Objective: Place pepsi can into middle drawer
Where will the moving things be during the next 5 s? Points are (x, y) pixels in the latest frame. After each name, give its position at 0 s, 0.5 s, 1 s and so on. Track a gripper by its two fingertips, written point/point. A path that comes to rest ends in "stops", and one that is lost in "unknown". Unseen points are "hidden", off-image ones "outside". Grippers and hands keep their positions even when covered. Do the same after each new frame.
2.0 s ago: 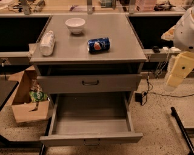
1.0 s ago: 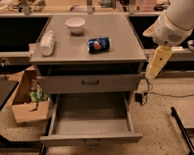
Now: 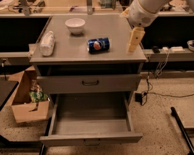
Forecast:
blue pepsi can: (99, 45) (99, 45) (99, 45) (99, 45) (99, 45) (99, 45) (99, 46) (97, 46) (94, 42) (90, 35) (89, 35)
robot gripper with yellow fingers: (129, 54)/(121, 15) (118, 52)/(111, 17) (110, 52)/(103, 21) (106, 53)/(101, 22) (102, 53)/(99, 24) (97, 53)/(95, 30) (94, 51)/(93, 39) (93, 51)/(92, 39) (90, 47)/(89, 35) (86, 41)/(85, 27) (85, 41)/(84, 26)

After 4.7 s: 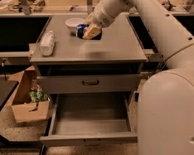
blue pepsi can: (89, 32) (89, 36) (89, 43) (91, 52) (94, 66) (96, 80) (100, 100) (102, 109) (108, 116) (110, 118) (111, 116)
robot gripper with yellow fingers: (85, 38)/(84, 24) (85, 43)/(84, 27) (85, 50)/(84, 33) (86, 61)/(85, 42) (88, 74)/(88, 57) (91, 88)/(90, 71) (95, 107)/(95, 91) (97, 115)/(99, 100) (102, 120)/(106, 108) (105, 121)/(109, 110) (106, 119)/(111, 109)

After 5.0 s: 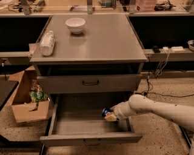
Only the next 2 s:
blue pepsi can: (111, 116) (110, 115) (107, 114) (104, 114) (101, 114)
robot gripper with yellow fingers: (106, 119)/(111, 109) (105, 117)/(110, 108) (103, 116)/(107, 107) (100, 116)/(104, 107) (96, 116)/(100, 107)

